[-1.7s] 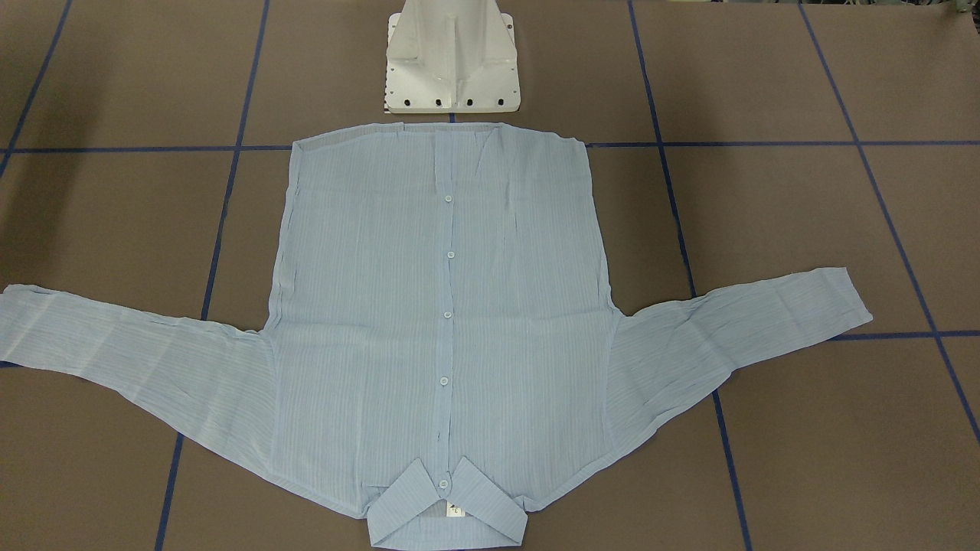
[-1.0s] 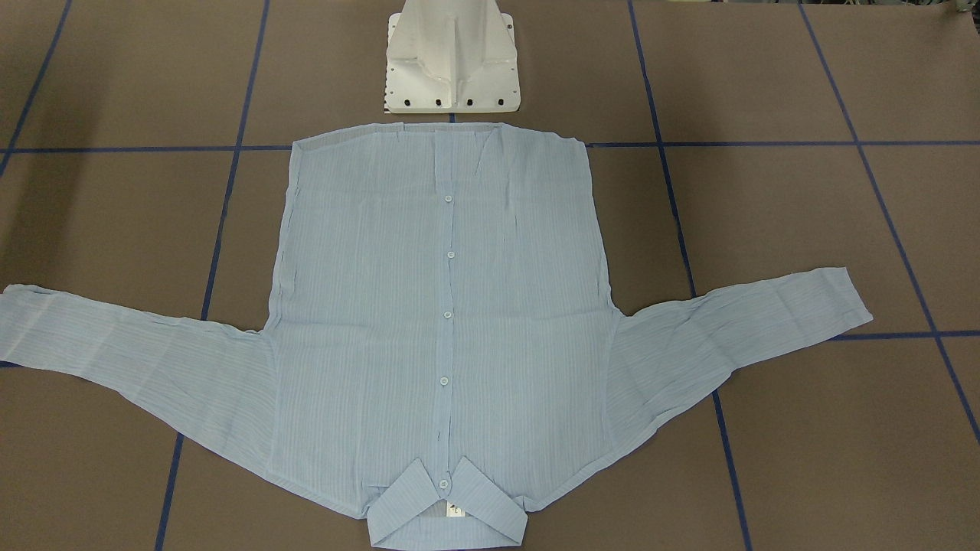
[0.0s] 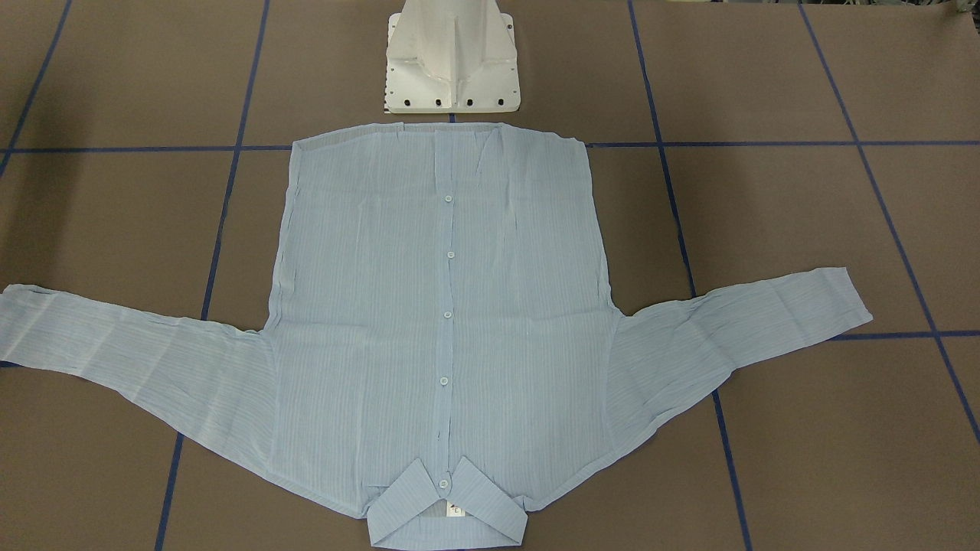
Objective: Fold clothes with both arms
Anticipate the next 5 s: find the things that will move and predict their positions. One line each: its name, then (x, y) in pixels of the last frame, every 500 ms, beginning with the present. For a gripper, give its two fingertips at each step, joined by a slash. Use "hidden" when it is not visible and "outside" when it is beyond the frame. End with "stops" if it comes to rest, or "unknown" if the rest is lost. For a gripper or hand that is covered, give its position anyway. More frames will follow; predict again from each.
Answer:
light blue button-up shirt: (436, 332) (436, 332) (436, 332) (436, 332) (436, 332) (437, 332) (437, 332) (439, 332) (456, 331) (464, 330) (472, 328)
robot's right gripper: outside outside outside outside (1, 333)/outside (1, 339)/outside outside (23, 350)/(22, 350) (182, 355)/(181, 355) (384, 331)/(383, 331) (502, 312)/(501, 312)

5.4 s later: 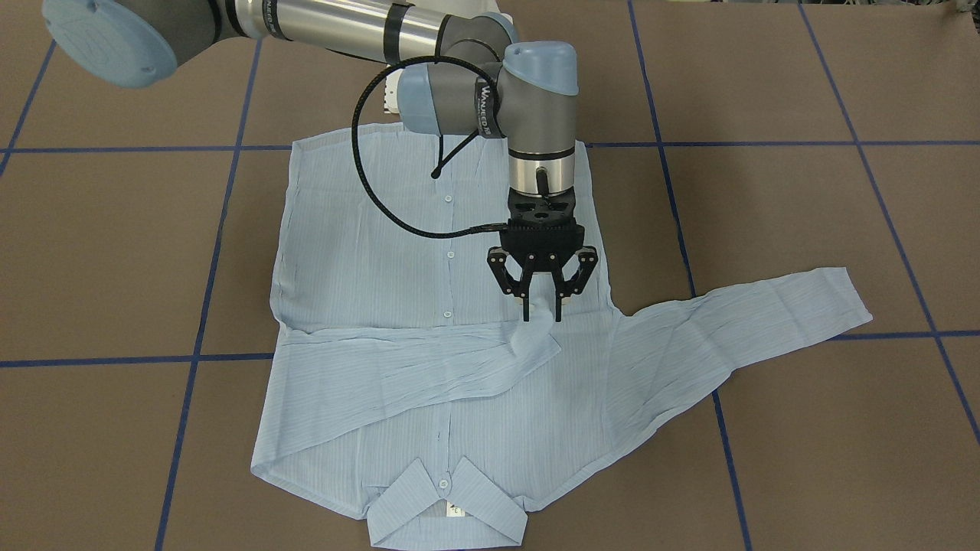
robot's left gripper: outside outside outside outside/(944, 245) (938, 276)/(888, 262) (878, 275)/(847, 266) (856, 274)/(826, 266) (851, 274)/(821, 265) (844, 274)/(817, 267) (834, 274)/(829, 273) (823, 268)/(822, 268)
robot's right gripper: (554, 319)/(527, 319) (573, 325)/(509, 323) (451, 350)/(380, 351) (220, 326)/(142, 342) (40, 292)/outside (14, 280)/outside (12, 275)/outside (10, 270)/outside (9, 266)/outside (9, 258)/outside (10, 256)/outside

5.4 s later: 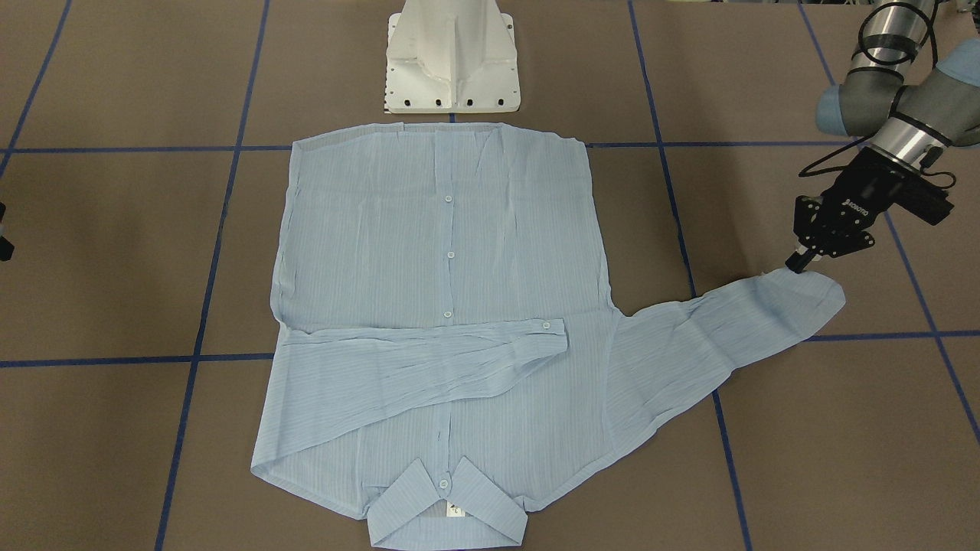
light blue button-up shirt: (475, 328) (464, 328) (454, 327) stops
robot's left gripper: (792, 269)/(792, 269) (665, 303)/(665, 303) (495, 291)/(495, 290) (414, 293)/(414, 293) (386, 283)/(366, 278) (394, 269)/(336, 250) (467, 247)/(413, 222) (585, 214)/(534, 192) (617, 189)/(569, 179) (602, 166)/(562, 161) (592, 152)/(573, 151)
robot's right gripper: (10, 256)/outside (10, 257)/outside (10, 257)/outside (9, 258)/outside (10, 259)/outside (41, 259)/outside (183, 232)/(119, 242) (271, 169)/(216, 173) (293, 150)/(241, 153) stops

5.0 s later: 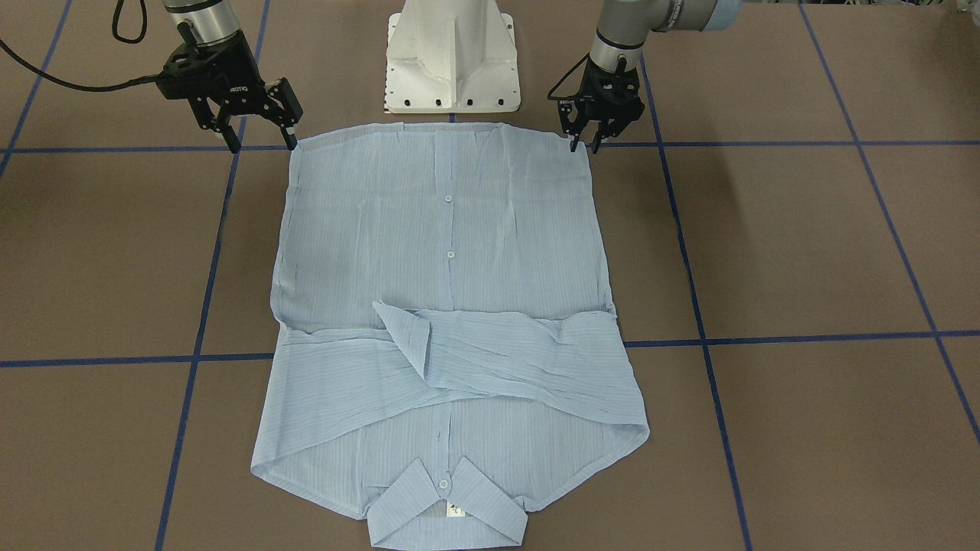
robot's left gripper: (592, 153)/(573, 151) (593, 147)/(572, 146) (591, 146)/(570, 145) (581, 146)/(564, 144) (571, 145)/(571, 145) stops
robot's right gripper: (293, 149)/(241, 152) (293, 149)/(241, 152) (293, 149)/(241, 152) (293, 149)/(241, 152) (293, 149)/(241, 152) (290, 143)/(239, 147) (290, 137)/(248, 140) (290, 146)/(262, 147) (299, 144)/(277, 145) (304, 149)/(286, 151) (302, 150)/(288, 151)

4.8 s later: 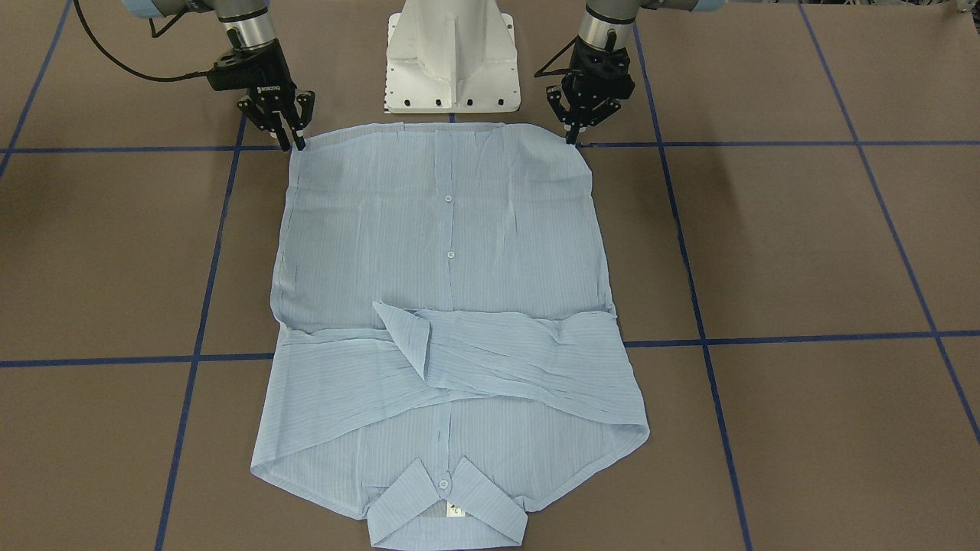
light blue button-up shirt: (447, 326) (447, 326) (447, 326) (446, 297) (444, 250) (444, 265) (444, 280) (446, 291) (448, 301) (450, 311) (450, 312)
robot's left gripper: (570, 143)/(570, 143) (570, 143)/(570, 143) (570, 141)/(570, 141) (570, 121)/(570, 121) (585, 21)/(585, 21) (584, 52)/(584, 52) (610, 164)/(610, 164) (616, 257)/(616, 257) (628, 339)/(628, 339) (636, 355)/(635, 355) (651, 334)/(607, 323)
robot's right gripper: (302, 150)/(288, 151) (302, 149)/(289, 150) (296, 149)/(296, 149) (298, 121)/(298, 121) (285, 33)/(285, 33) (282, 41)/(282, 41) (278, 117)/(278, 117) (270, 220)/(270, 220) (270, 321)/(270, 321) (263, 348)/(263, 348) (282, 343)/(262, 340)

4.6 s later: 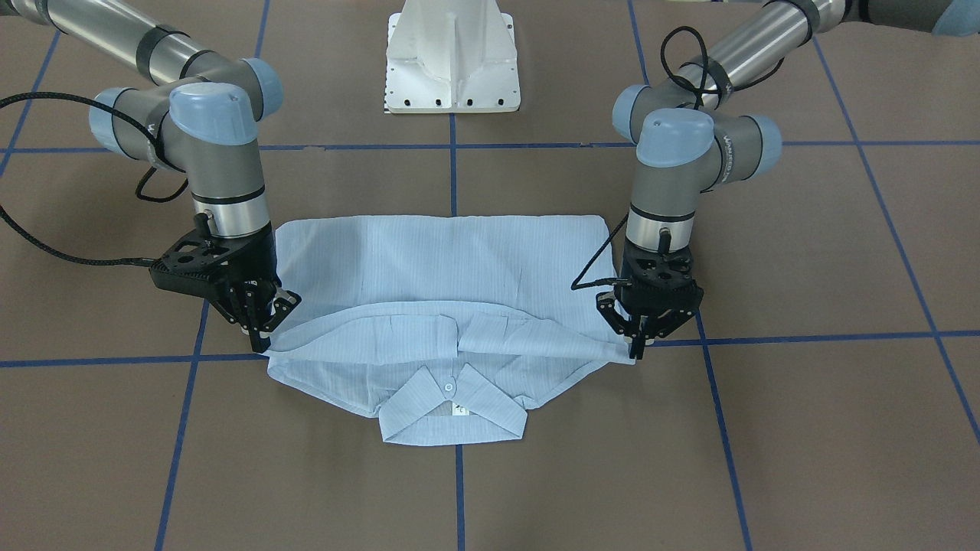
light blue button-up shirt: (450, 312) (450, 312) (450, 312) (450, 312) (450, 312) (468, 317) (528, 331) (568, 360) (596, 397) stops
robot's left gripper: (636, 356)/(634, 355) (655, 325)/(607, 312) (637, 262)/(585, 249) (614, 236)/(567, 226) (599, 231)/(566, 225) (583, 222)/(582, 222) (674, 285)/(673, 285) (745, 463)/(743, 463) (748, 531)/(735, 530) (793, 483)/(722, 465) (876, 447)/(800, 423)
robot's right gripper: (263, 349)/(263, 349) (284, 339)/(260, 336) (301, 325)/(241, 320) (302, 325)/(241, 319) (303, 324)/(242, 319) (305, 323)/(245, 318) (315, 319)/(255, 314) (339, 298)/(280, 296) (365, 284)/(306, 284) (465, 302)/(404, 293) (553, 334)/(491, 321)

